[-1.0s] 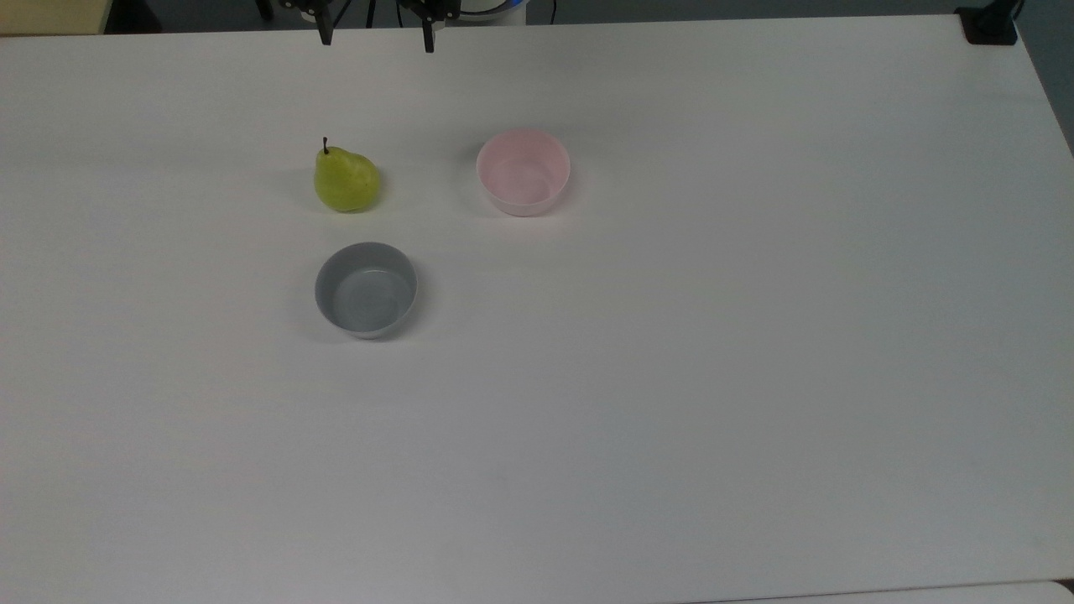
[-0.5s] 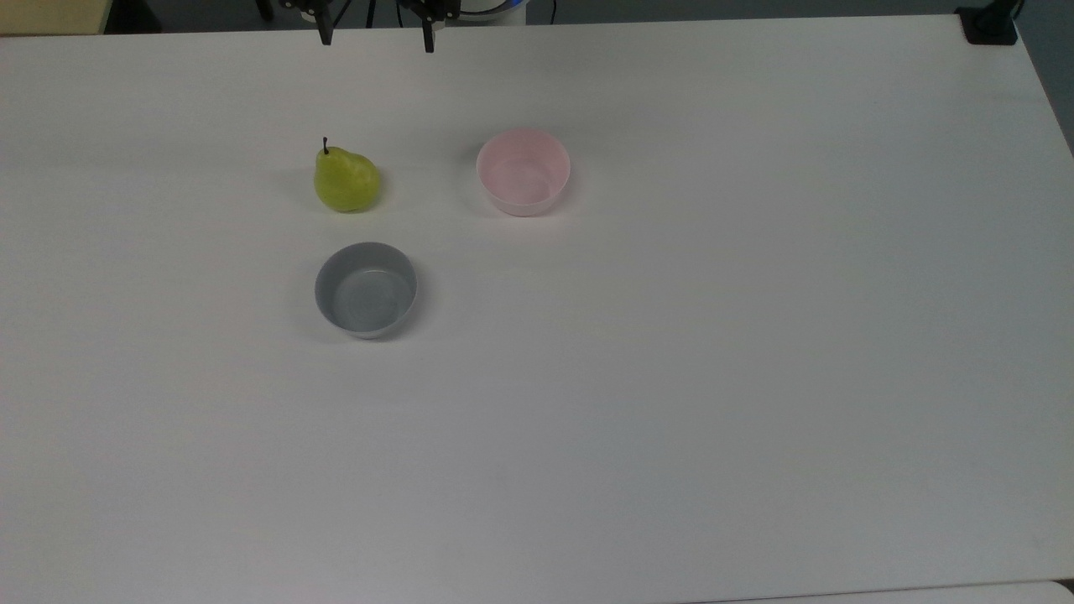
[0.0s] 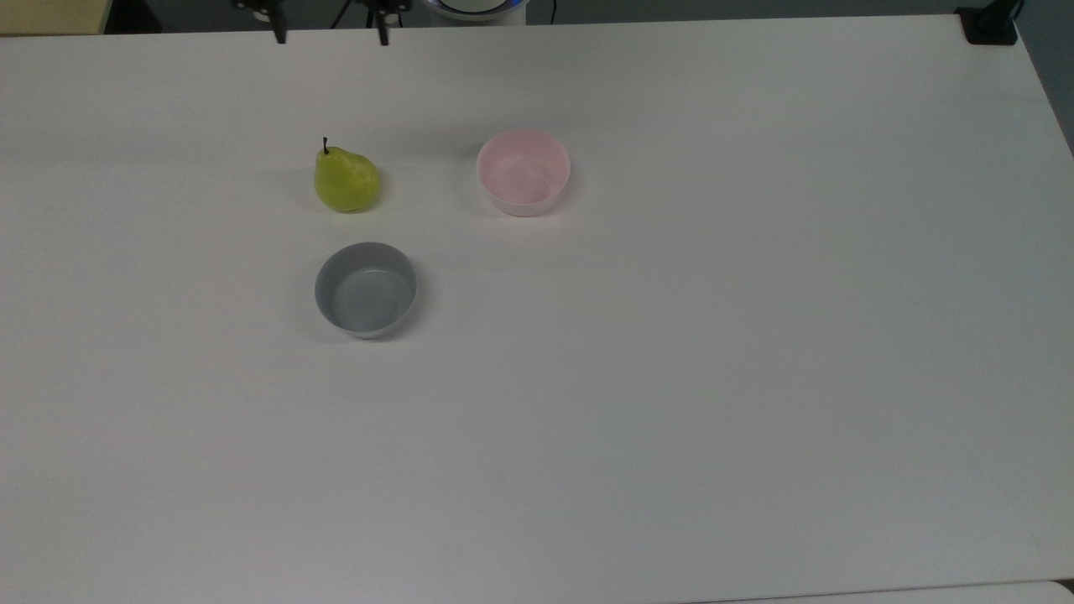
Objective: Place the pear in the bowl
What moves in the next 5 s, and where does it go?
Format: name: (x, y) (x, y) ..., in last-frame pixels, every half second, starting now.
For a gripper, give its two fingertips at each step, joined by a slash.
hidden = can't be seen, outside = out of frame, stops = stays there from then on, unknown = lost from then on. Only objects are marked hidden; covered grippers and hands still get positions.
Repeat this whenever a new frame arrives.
green pear: (347, 180) (347, 180) (347, 180) (347, 180) (348, 182) (345, 173) (340, 134) (386, 98) (483, 89) (520, 130) (525, 153)
black two-finger gripper: (282, 42)/(384, 44) (241, 45)/(335, 35) (270, 110)/(353, 100) (293, 162)/(370, 150) (307, 185)/(379, 173) (309, 178)/(376, 169) (303, 139)/(376, 130) (348, 102)/(425, 92) (447, 95)/(520, 83) (486, 136)/(552, 121) (493, 158)/(557, 143)

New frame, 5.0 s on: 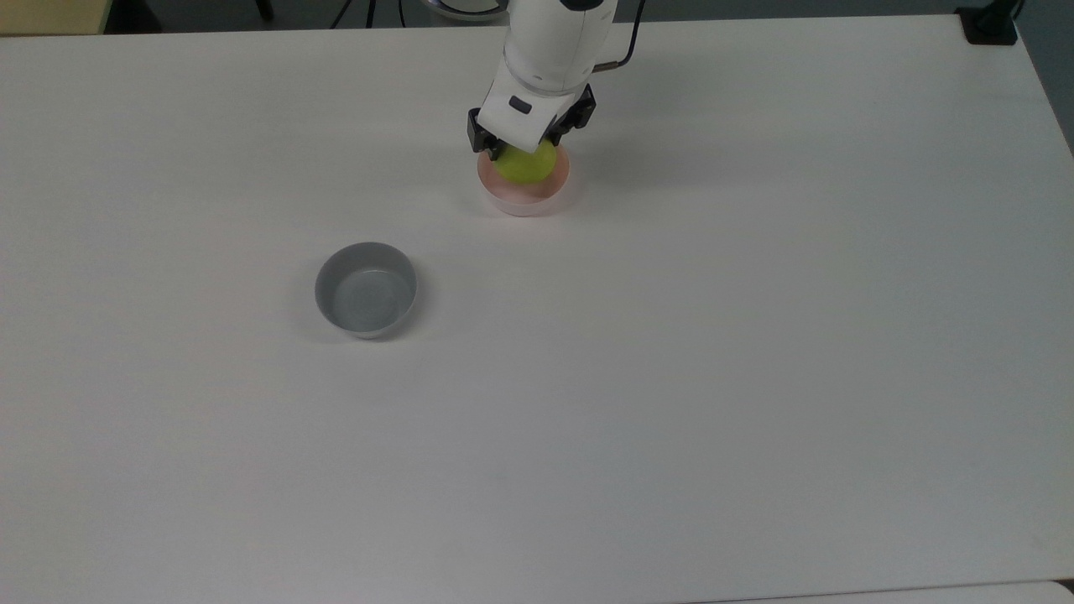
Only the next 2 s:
black two-finger gripper: (493, 159)/(557, 144) (493, 166)/(556, 151) (493, 167)/(558, 152) (488, 161)/(562, 146) (477, 136)/(559, 122)

